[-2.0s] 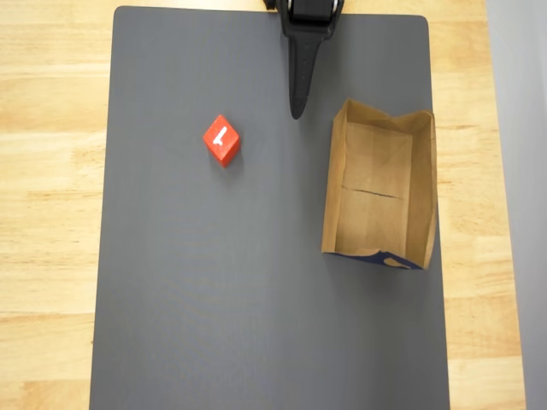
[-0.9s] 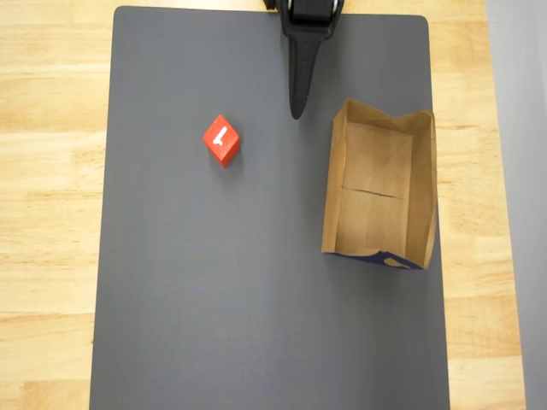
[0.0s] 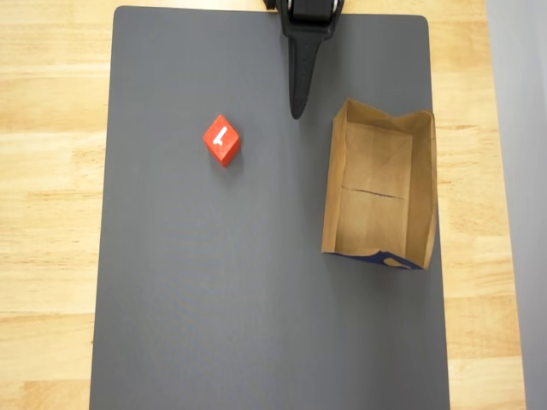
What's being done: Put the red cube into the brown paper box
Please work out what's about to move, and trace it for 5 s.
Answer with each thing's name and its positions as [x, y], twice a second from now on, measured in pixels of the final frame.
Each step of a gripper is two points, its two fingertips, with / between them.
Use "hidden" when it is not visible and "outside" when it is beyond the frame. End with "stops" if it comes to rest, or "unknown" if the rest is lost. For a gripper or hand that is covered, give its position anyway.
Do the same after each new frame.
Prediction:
black robot gripper: [296, 118]/[297, 114] [296, 118]/[297, 114] [296, 118]/[297, 114] [296, 118]/[297, 114] [289, 118]/[290, 113] [263, 113]/[273, 97] [229, 116]/[252, 78] [208, 138]/[234, 93] [203, 156]/[227, 111] [205, 167]/[225, 124] [210, 162]/[225, 130]

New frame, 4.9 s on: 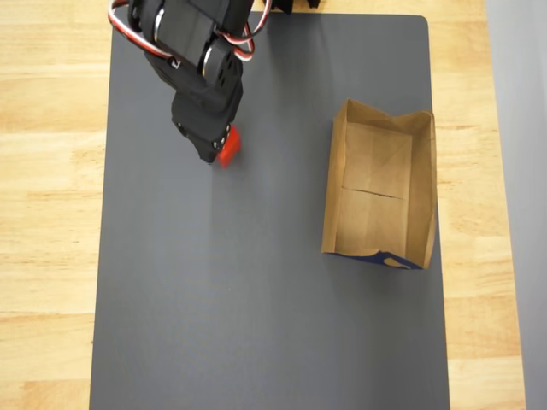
red cube: [223, 142] [225, 143] [205, 173] [256, 184] [350, 187] [375, 179] [379, 178] [341, 204] stops
black robot gripper: [210, 162]/[226, 130] [209, 161]/[225, 131] [188, 185]/[204, 154] [247, 192]/[249, 161] [350, 192]/[333, 164] [379, 186]/[356, 161] [397, 183]/[367, 157] [392, 181]/[358, 155] [322, 145]/[319, 141] [307, 128]/[305, 124] [299, 118]/[298, 114]

